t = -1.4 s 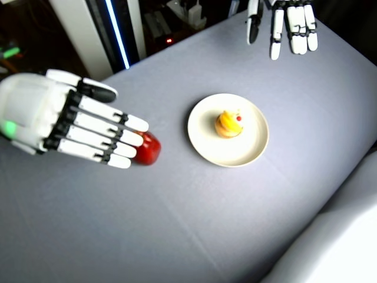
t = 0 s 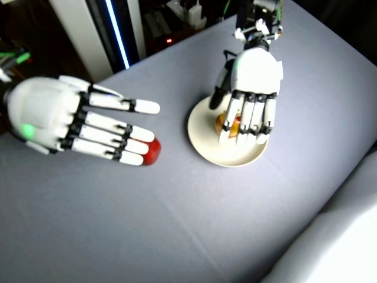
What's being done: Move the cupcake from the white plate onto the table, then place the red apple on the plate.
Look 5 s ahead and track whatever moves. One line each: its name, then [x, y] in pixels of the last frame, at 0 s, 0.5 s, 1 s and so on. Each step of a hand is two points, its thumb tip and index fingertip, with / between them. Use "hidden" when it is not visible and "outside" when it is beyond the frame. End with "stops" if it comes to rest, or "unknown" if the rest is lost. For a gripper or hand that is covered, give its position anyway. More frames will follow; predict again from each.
cupcake with yellow frosting: [229, 124] [247, 108] [264, 89] [272, 75] [271, 77] stops
left robot hand: [122, 100]/[158, 108] [122, 101]/[159, 109] [123, 101]/[159, 110] [122, 102]/[158, 110] [120, 104]/[157, 113] [118, 107]/[157, 117] [120, 122]/[166, 129] [127, 135]/[177, 141] [161, 130]/[201, 134] [206, 122]/[233, 122] [227, 119]/[256, 117]
right robot hand: [213, 107]/[222, 143] [234, 99]/[241, 122] [254, 84]/[261, 99] [262, 70]/[272, 82] [258, 69]/[275, 87] [249, 65]/[278, 87] [243, 53]/[284, 63] [242, 45]/[288, 46] [243, 45]/[288, 45] [243, 46]/[287, 47] [240, 47]/[285, 49]

